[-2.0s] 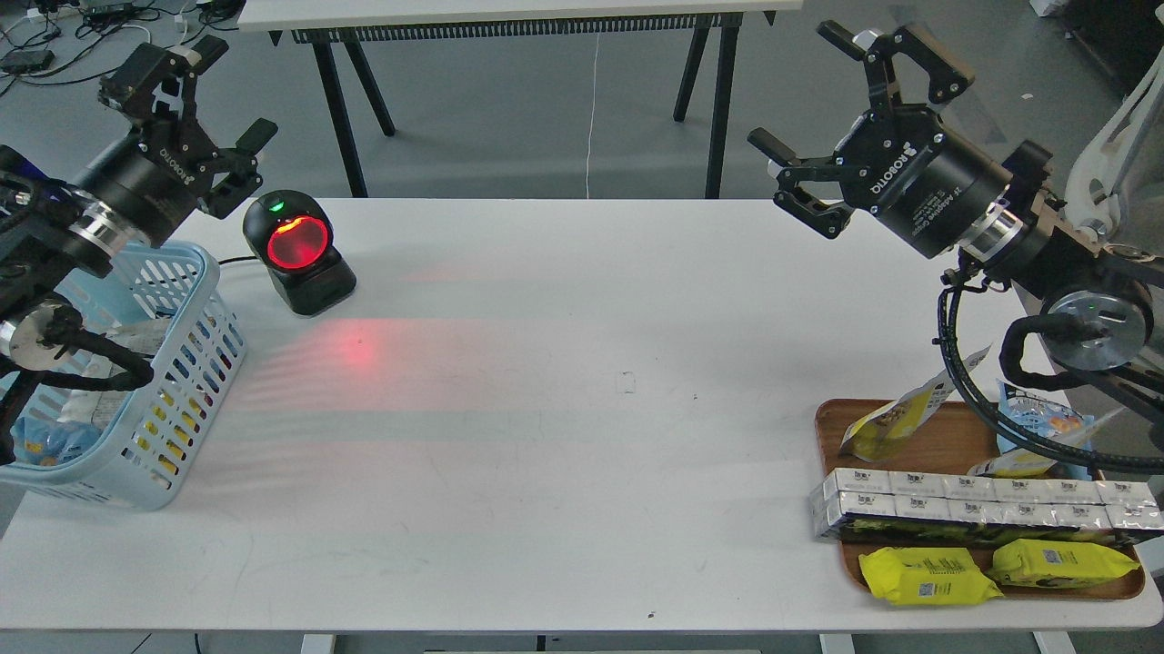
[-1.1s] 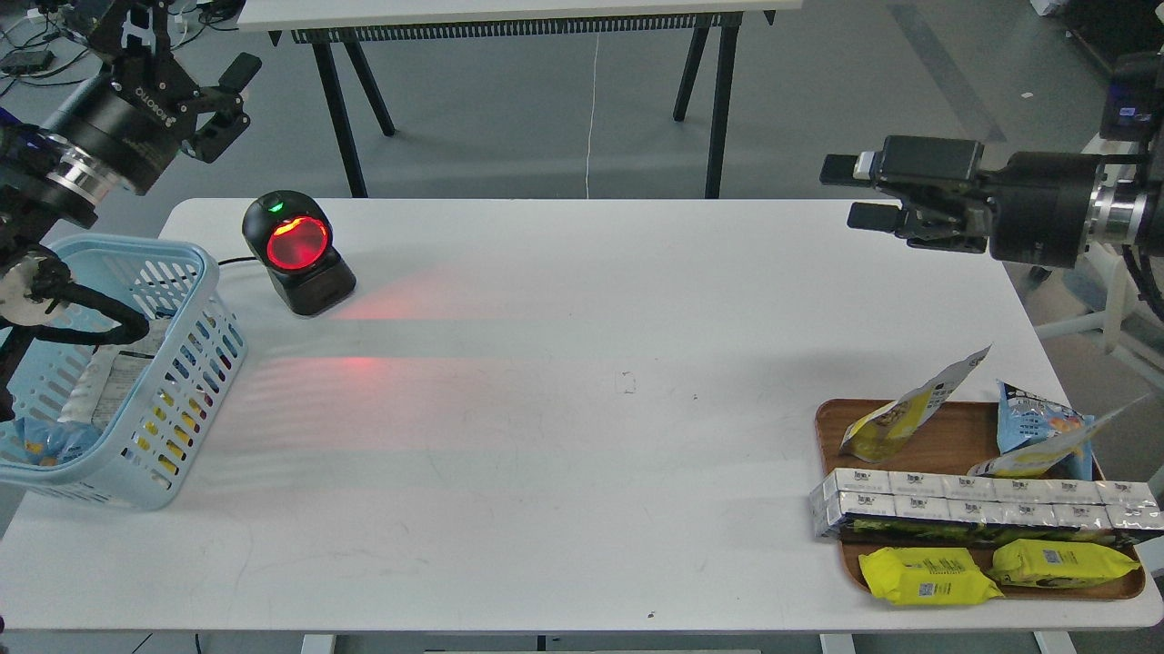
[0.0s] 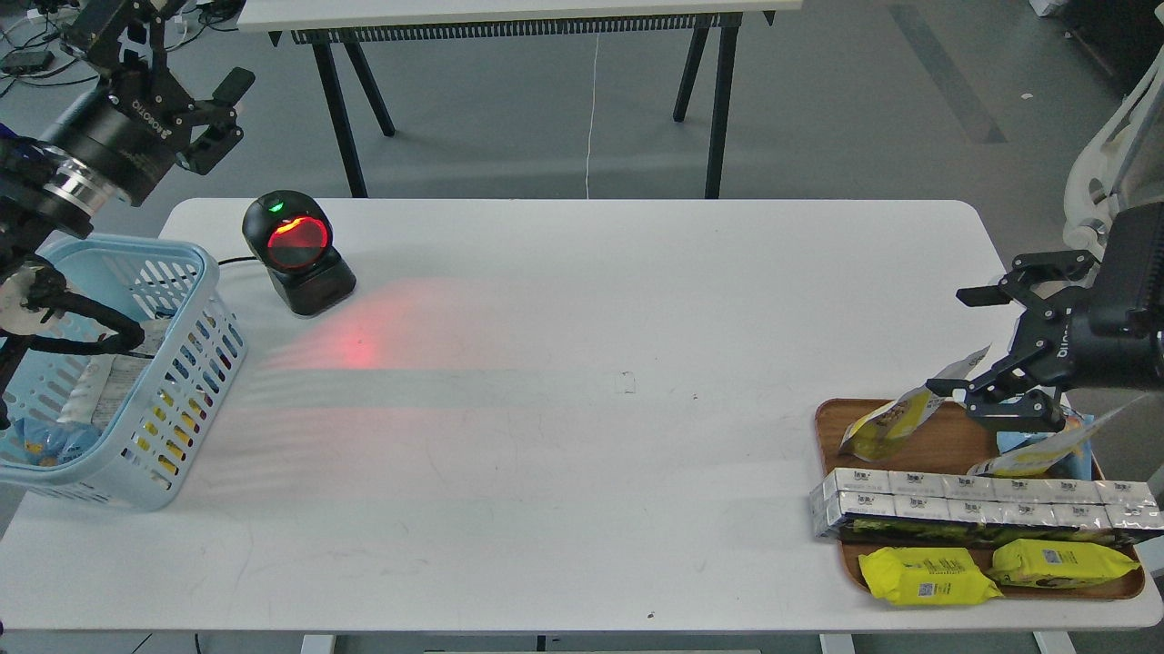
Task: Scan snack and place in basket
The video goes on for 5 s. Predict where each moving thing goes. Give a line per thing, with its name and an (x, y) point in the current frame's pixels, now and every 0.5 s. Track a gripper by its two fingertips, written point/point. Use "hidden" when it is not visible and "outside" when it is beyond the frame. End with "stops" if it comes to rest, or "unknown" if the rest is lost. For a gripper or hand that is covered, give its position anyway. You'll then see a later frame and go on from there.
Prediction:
yellow and white snack pouch: (908, 409) (908, 409) (899, 423) (884, 401) (720, 367) (584, 407) (557, 433) (553, 441) stops
robot's left gripper: outside/(247, 80) (199, 11)/(251, 91) (198, 10)/(249, 90) (197, 4)/(249, 84) (200, 2)/(253, 82) outside/(251, 78) (207, 6)/(259, 85) outside/(261, 65) outside outside (707, 150)/(639, 109)
robot's right gripper: (934, 380)/(961, 297) (915, 402)/(937, 333) (879, 394)/(879, 394) (863, 370)/(863, 370) (706, 324)/(706, 324) (544, 381)/(544, 381) (522, 456)/(511, 371) (456, 264)/(504, 210) outside/(743, 36) outside/(868, 28) outside/(925, 67)

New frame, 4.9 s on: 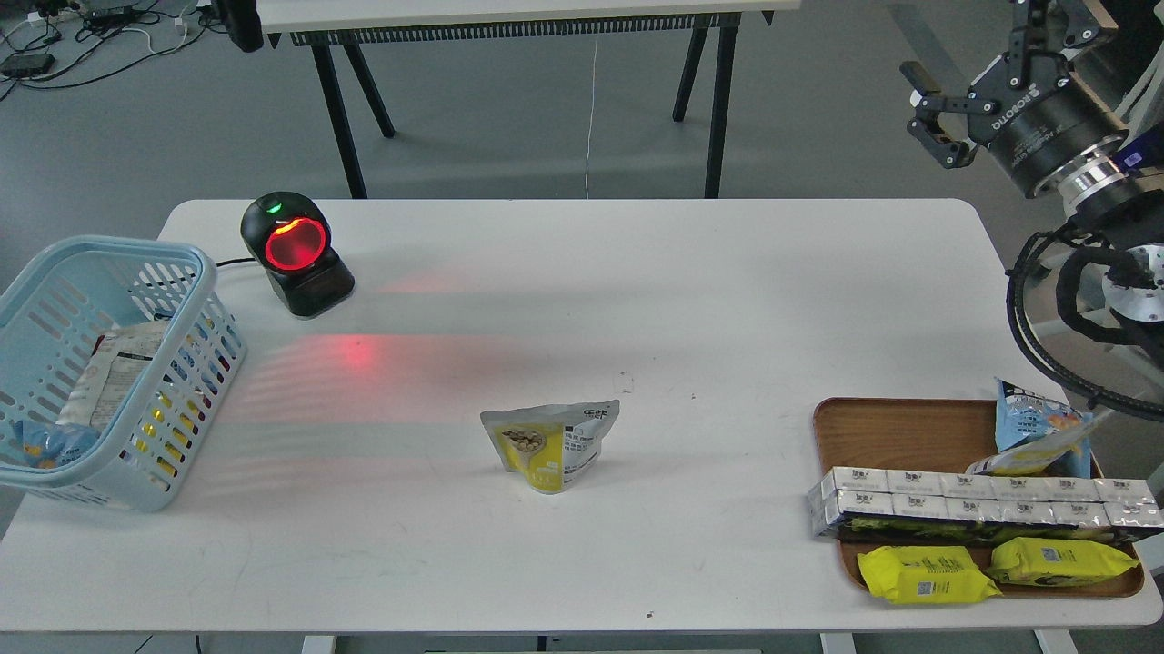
yellow and white snack pouch: (553, 441) (553, 441) (552, 445) (548, 460) (528, 443) (445, 327) (368, 247) (271, 148) (144, 147) (117, 249) (124, 316)
robot's left gripper: (744, 5)/outside (569, 388)/(538, 308) (565, 443)/(542, 382) (536, 442)/(536, 442) (517, 444)/(517, 444) (429, 313)/(429, 313) (366, 242)/(366, 242) (260, 141)/(260, 141) (41, 136)/(41, 136) (30, 273)/(30, 273) (110, 330)/(78, 291)
robot's right gripper: outside/(919, 60) (1016, 4)/(933, 86) (1029, 20)/(946, 100) (1038, 35)/(955, 114) (1058, 30)/(973, 111) (1059, 34)/(974, 114) (1049, 40)/(965, 119) (1049, 43)/(966, 122) (1043, 41)/(959, 119) (1038, 45)/(955, 122) (1019, 54)/(939, 130)

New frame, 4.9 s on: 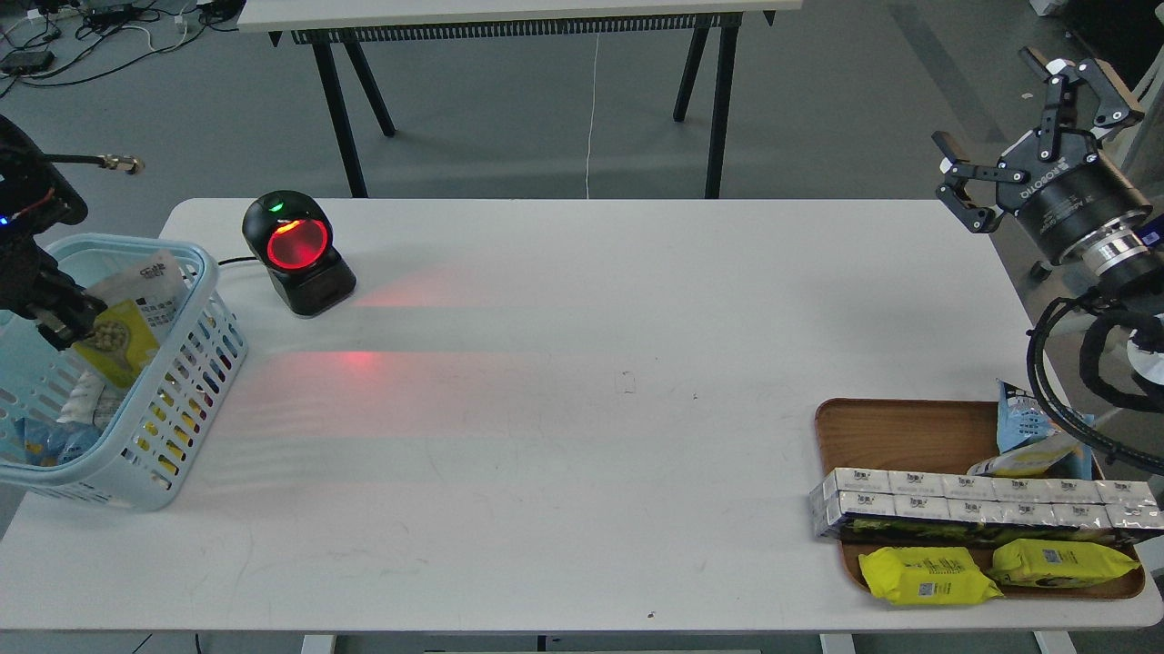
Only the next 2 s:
robot's left gripper: (92, 310)/(76, 292) (154, 260)/(95, 212) (263, 56)/(206, 69) outside outside/(348, 51)
robot's right gripper: (1030, 51)/(948, 127) (995, 56)/(916, 131) (994, 33)/(913, 111) (992, 4)/(908, 86) outside/(953, 62)

